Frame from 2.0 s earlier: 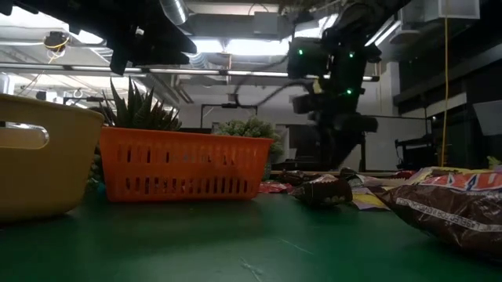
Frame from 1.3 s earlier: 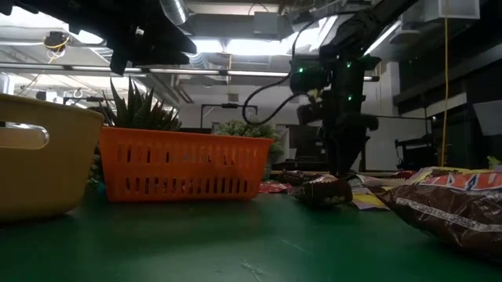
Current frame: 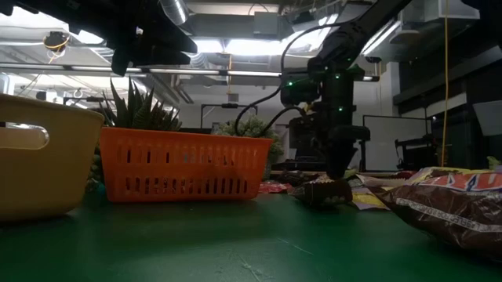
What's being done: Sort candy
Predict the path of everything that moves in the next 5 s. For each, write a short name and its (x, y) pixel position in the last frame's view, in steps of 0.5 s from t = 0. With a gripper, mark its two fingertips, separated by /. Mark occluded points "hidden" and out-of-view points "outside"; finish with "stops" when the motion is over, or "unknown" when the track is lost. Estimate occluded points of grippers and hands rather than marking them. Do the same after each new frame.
small yellow candy packet: (339, 177) (329, 152) (280, 105) (205, 45) (186, 73) hidden hidden hidden hidden hidden hidden
robot's left gripper: (190, 59)/(196, 49) (186, 58)/(193, 50) (186, 58)/(193, 50) (186, 59)/(193, 51) (188, 57)/(195, 48) (189, 57)/(195, 48) (186, 52)/(191, 42) stops
robot's right gripper: (336, 184)/(335, 184) (340, 158)/(339, 158) (264, 92)/(264, 93) (194, 27)/(194, 28) (179, 74)/(180, 74) (176, 76)/(176, 77) (198, 79)/(198, 83) (286, 82)/(278, 89) (333, 121)/(322, 127) (313, 154)/(309, 152) (311, 161)/(305, 162)

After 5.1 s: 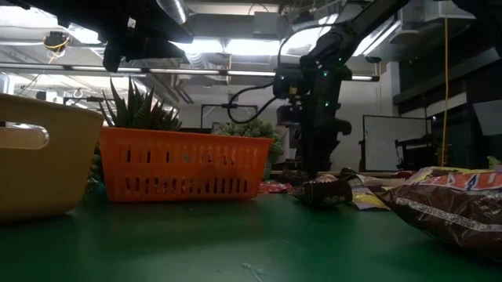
dark brown candy packet: (300, 179) (299, 176) (306, 162) (286, 146) (244, 133) (202, 119) hidden hidden hidden hidden hidden
red candy packet: (274, 187) (274, 187) (274, 187) (274, 187) (274, 187) (274, 187) (274, 187) (274, 187) (274, 187) (275, 185) (279, 175)
robot's right gripper: (310, 167)/(305, 167) (310, 180)/(305, 178) (320, 174)/(319, 174) (306, 124)/(303, 125) (235, 68)/(231, 69) (216, 56)/(210, 57) (252, 96)/(241, 88) (286, 140)/(275, 136) (272, 162)/(263, 156) (276, 179)/(270, 174) (276, 190)/(272, 188)

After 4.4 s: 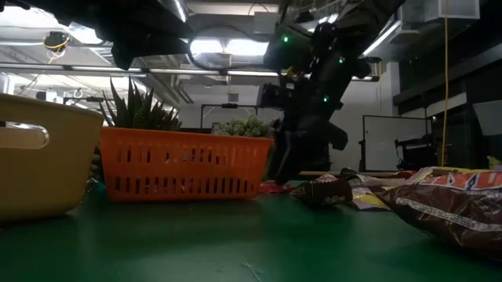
red candy packet: (274, 187) (278, 177) (282, 167) (260, 131) (234, 97) (217, 74) (210, 68) (207, 67) (204, 65) (102, 8) hidden
robot's left gripper: (189, 47)/(191, 35) (189, 47)/(191, 35) (189, 46)/(191, 34) (198, 51)/(202, 40) (202, 61)/(208, 49) (203, 65)/(209, 54) (203, 64)/(209, 54) (206, 60)/(206, 59) (203, 51)/(204, 51) outside outside
robot's right gripper: (276, 175)/(269, 169) (276, 190)/(271, 187) (287, 174)/(287, 174) (274, 128)/(274, 128) (240, 91)/(240, 91) (227, 73)/(227, 73) (221, 62)/(221, 62) (221, 62)/(221, 63) (233, 73)/(232, 81) (275, 110)/(270, 116) (276, 110)/(270, 117)

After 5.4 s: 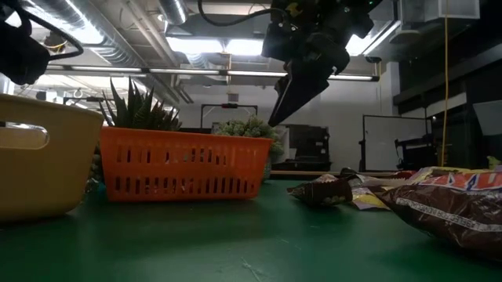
white and red candy packet: (381, 183) (381, 183) (381, 183) (381, 183) (381, 183) (380, 181) (380, 178) (346, 135) (296, 94) (246, 52) (223, 102)
robot's right gripper: (276, 111)/(271, 117) (300, 123)/(296, 131) (340, 135)/(343, 142) (340, 135)/(354, 138) (343, 164)/(358, 163) (350, 190)/(362, 186) (355, 183)/(362, 180) (318, 120)/(322, 125) (228, 31)/(228, 40) (220, 29)/(220, 36) (216, 24)/(217, 36)

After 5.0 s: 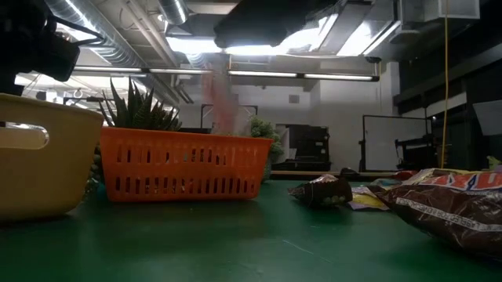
brown M&M's packet: (322, 193) (322, 193) (322, 193) (322, 193) (322, 193) (315, 190) (307, 186) (308, 165) (279, 107) (228, 51) hidden
robot's left gripper: outside outside (30, 106)/(31, 88) (34, 100)/(35, 80) (36, 99)/(37, 79) (36, 99)/(37, 79) (36, 99)/(37, 79) (36, 98)/(37, 79) (43, 95)/(45, 75) stops
robot's right gripper: (216, 24)/(217, 36) (231, 27)/(233, 50) (315, 82)/(293, 94) (345, 114)/(297, 113) (345, 178)/(294, 168) (342, 198)/(291, 186) (332, 196)/(302, 189) (330, 184)/(318, 183) (325, 122)/(314, 124) (216, 43)/(213, 45) (210, 60)/(208, 60)

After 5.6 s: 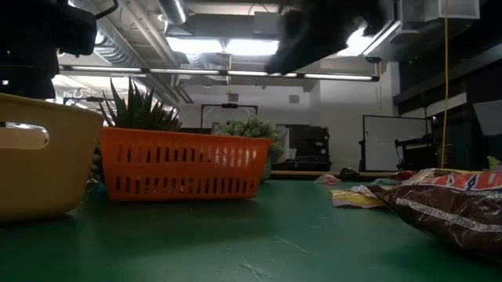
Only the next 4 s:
yellow candy packet with red print: (446, 176) (445, 179) (444, 181) hidden (384, 139) (296, 67) (219, 40) hidden hidden
robot's left gripper: (49, 95)/(51, 75) (52, 92)/(54, 72) (52, 92)/(54, 71) (58, 92)/(61, 72) (58, 92)/(61, 72) (67, 89)/(70, 69) (128, 53)/(127, 33) (161, 7)/outside (163, 6)/outside
robot's right gripper: (276, 66)/(266, 66) (427, 109)/(395, 116) (444, 179)/(409, 177) (443, 191)/(423, 189) (415, 169)/(412, 169) (287, 68)/(285, 68) (209, 16)/(210, 16) (198, 70)/(198, 70) (177, 83)/(182, 80)

